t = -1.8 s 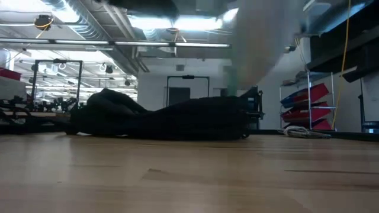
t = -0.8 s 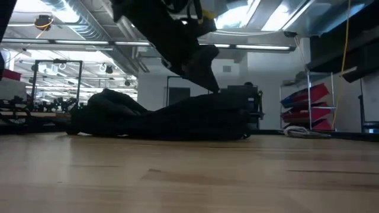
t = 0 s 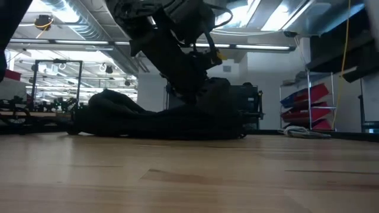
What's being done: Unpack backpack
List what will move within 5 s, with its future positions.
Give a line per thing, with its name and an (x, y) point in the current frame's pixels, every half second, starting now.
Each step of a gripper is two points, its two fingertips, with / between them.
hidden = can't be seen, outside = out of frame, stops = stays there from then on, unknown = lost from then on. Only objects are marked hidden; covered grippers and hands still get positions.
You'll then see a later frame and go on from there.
black backpack: (160, 120) (172, 107) (184, 95) (205, 84) (226, 86) (231, 91) (231, 92) (230, 92) (232, 93) (231, 93) (223, 92)
white mesh pouch with teal trim: (377, 18) (357, 21) (337, 25) (323, 20) (294, 18) (279, 35) (272, 44) (260, 43) (245, 48) (231, 58) (243, 73)
robot's left gripper: (211, 112)/(219, 116) (229, 80)/(229, 80) (220, 26)/(220, 26) outside outside outside outside outside outside outside outside
robot's right gripper: outside outside outside outside outside (256, 46)/(256, 46) (238, 42)/(238, 41) outside (341, 40)/(321, 43) (225, 84)/(225, 84) (210, 76)/(210, 76)

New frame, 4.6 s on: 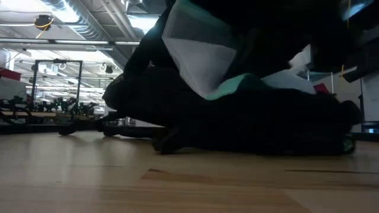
black backpack: (228, 93) (222, 92) (216, 91) (213, 90) (213, 90) (213, 90) (213, 90) (211, 89) (211, 89) (197, 89) (193, 88)
white mesh pouch with teal trim: (228, 62) (246, 76) (264, 89) (279, 99) (281, 101) (281, 101) (281, 100) (278, 96) (290, 90) (274, 66) (237, 83)
robot's right gripper: (219, 87)/(218, 87) (209, 84)/(209, 84) (206, 78)/(206, 78) (216, 41)/(216, 41) (317, 36)/(305, 35) (347, 97)/(339, 99) (345, 115)/(339, 128) (354, 105)/(338, 119) (345, 92)/(344, 92) (305, 39)/(305, 39) (219, 70)/(219, 70)

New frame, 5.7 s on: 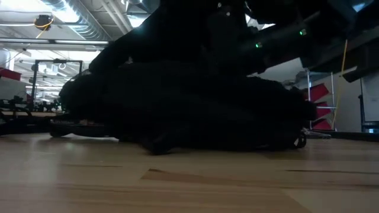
robot's left gripper: outside outside outside outside outside (229, 0)/outside stops
robot's right gripper: (169, 79)/(169, 79) (161, 63)/(162, 64) (193, 47)/(187, 56) (257, 75)/(248, 66) (282, 67)/(282, 66) (291, 86)/(305, 78) (286, 111)/(304, 105) (297, 136)/(314, 128) (297, 140)/(315, 136) (291, 140)/(307, 139) (291, 139)/(306, 138)

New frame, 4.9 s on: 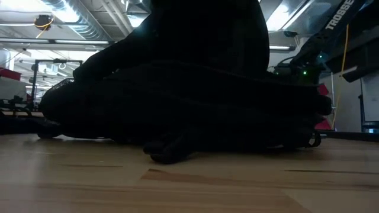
black backpack: (185, 86) (185, 86) (185, 86) (185, 87) (184, 87) (174, 90) stops
dark flat device wrapped in white cable: (306, 133) (304, 131) (320, 105) (309, 79) (259, 50) (245, 65) (242, 67) (246, 68) (253, 69) (248, 64) (239, 67)
robot's right gripper: (291, 139)/(305, 138) (288, 133)/(301, 134) (291, 107)/(300, 112) (308, 32)/(288, 67) outside/(234, 32) (235, 96)/(228, 98) (243, 91)/(240, 92) (250, 60)/(245, 69) (263, 60)/(255, 65) (253, 38)/(252, 38) (263, 35)/(261, 34)

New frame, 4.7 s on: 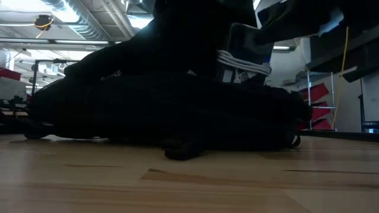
black backpack: (172, 91) (172, 91) (169, 92) (167, 93) (168, 93) (169, 93) (171, 93) (173, 94) (173, 94) (173, 95) (174, 109)
dark flat device wrapped in white cable: (244, 61) (236, 72) (227, 86) hidden hidden hidden hidden hidden hidden hidden hidden
robot's left gripper: (232, 6)/(232, 5) (232, 6)/(232, 5) (232, 6)/(232, 6) (232, 8)/(233, 7) (227, 21)/(229, 19) (221, 44)/(240, 24) outside (55, 37)/(24, 8) (61, 53)/(50, 62) (68, 90)/(60, 111) (72, 115)/(69, 132)
robot's right gripper: (255, 38)/(252, 38) (248, 48)/(246, 46) (232, 89)/(230, 86) (232, 107)/(227, 99) (239, 80)/(225, 62) (270, 44)/(246, 39) (260, 9)/(240, 23) outside outside (70, 23)/(91, 47) (128, 110)/(141, 103)

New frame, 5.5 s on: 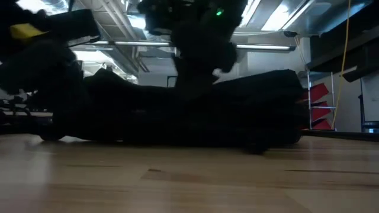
black backpack: (178, 111) (200, 112) (199, 112) (198, 114) (199, 114) (200, 114) (198, 113) (201, 116) (201, 116) (203, 114) (205, 112)
robot's left gripper: (104, 113)/(106, 123) (123, 105)/(130, 110) (130, 106)/(139, 110) (130, 105)/(139, 109) (130, 105)/(139, 109) (131, 105)/(141, 109) (138, 104)/(152, 106) (140, 106)/(154, 107) (140, 113)/(154, 116) stops
robot's right gripper: (172, 111)/(175, 106) (209, 92)/(208, 91) (178, 77)/(179, 77) (172, 113)/(173, 111) (166, 119)/(166, 116) (200, 127)/(191, 126) (181, 98)/(181, 97) (175, 128)/(176, 123) (180, 142)/(179, 139) (182, 117)/(182, 117) (172, 73)/(172, 73)

